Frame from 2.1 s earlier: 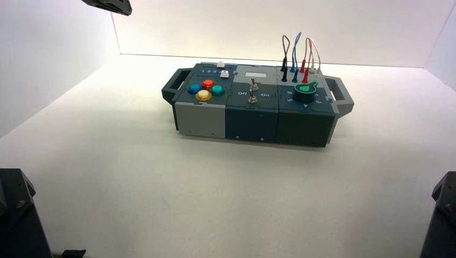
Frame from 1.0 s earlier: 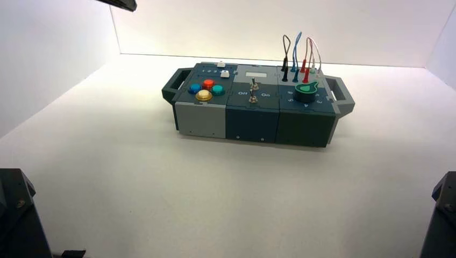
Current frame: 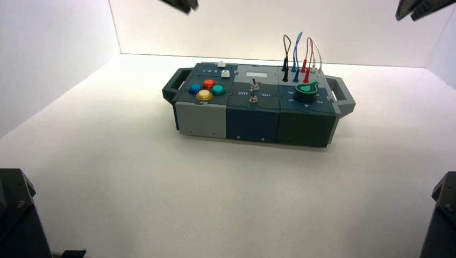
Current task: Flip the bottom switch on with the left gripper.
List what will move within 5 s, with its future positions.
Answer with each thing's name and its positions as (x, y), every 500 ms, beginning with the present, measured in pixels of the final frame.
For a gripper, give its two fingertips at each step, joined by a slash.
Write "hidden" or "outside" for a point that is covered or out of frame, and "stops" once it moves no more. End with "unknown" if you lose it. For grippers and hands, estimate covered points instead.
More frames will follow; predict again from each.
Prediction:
robot's left gripper: (175, 8)/outside (184, 34)/(213, 31) (218, 44)/(249, 44) (226, 55)/(257, 55) (229, 62)/(259, 63) (233, 64)/(263, 65) (237, 70)/(268, 71) (239, 74)/(267, 73) (242, 78)/(265, 78) (249, 72)/(267, 71) (256, 73)/(274, 72)
robot's right gripper: (404, 8)/(449, 10) (402, 25)/outside (373, 42)/(428, 45) (355, 53)/(404, 56) (338, 70)/(383, 73) (334, 82)/(377, 83) (329, 88)/(372, 90) (329, 88)/(372, 90) (330, 89)/(371, 91) stops

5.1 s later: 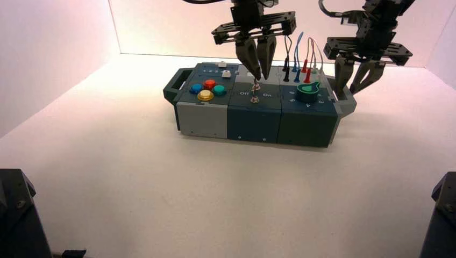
robot's left gripper: (253, 72)/(275, 71) (250, 72)/(278, 72) (249, 65)/(278, 65) (244, 66)/(272, 66) (245, 76)/(270, 76) (249, 73)/(267, 73) (249, 74)/(267, 74) (251, 75)/(266, 75) (255, 77)/(268, 77) (263, 77)/(272, 77) (265, 79)/(271, 79)

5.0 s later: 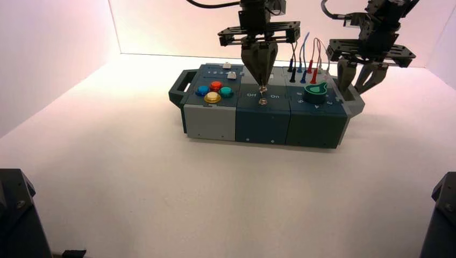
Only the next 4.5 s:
robot's left gripper: (265, 78)/(271, 79) (264, 76)/(270, 77) (264, 77)/(270, 78) (264, 77)/(270, 79) (264, 75)/(270, 78) (259, 70)/(276, 77) (261, 56)/(278, 62) (252, 44)/(252, 44) (270, 55)/(270, 55) (269, 57)/(269, 57)

